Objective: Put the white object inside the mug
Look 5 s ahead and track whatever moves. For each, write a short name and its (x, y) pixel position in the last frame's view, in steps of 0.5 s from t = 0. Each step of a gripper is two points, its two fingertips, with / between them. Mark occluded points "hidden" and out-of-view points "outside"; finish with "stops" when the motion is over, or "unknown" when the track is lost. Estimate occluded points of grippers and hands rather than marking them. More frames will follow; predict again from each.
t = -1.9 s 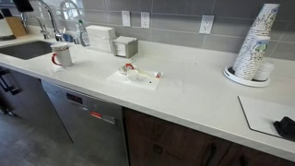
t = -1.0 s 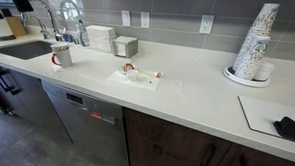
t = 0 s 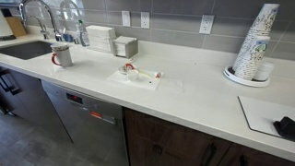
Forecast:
gripper: outside (119, 5)/(98, 8) (138, 33)/(122, 29) (144, 43)/(130, 38) (146, 44)/(132, 39) (153, 57)/(140, 53) (157, 65)/(145, 62) (160, 72)/(147, 69) (158, 76)/(146, 72) (161, 77)/(152, 74) (160, 77)/(154, 76)

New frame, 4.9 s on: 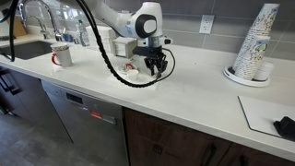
small white creamer cup with red lid: (158, 75) (157, 75) (157, 75) (156, 72) (148, 67) (140, 64) (133, 66) (131, 66) (131, 66) (132, 67) (132, 68)
gripper: (160, 77)/(154, 76) (158, 78)/(153, 76) (157, 77)/(155, 77) (157, 76)/(156, 76) (146, 70)/(146, 70) (138, 67)/(138, 67) (130, 69)/(130, 68) (127, 70)/(127, 69) (128, 69)/(128, 69) (130, 70)/(130, 70) (131, 71)/(131, 71)

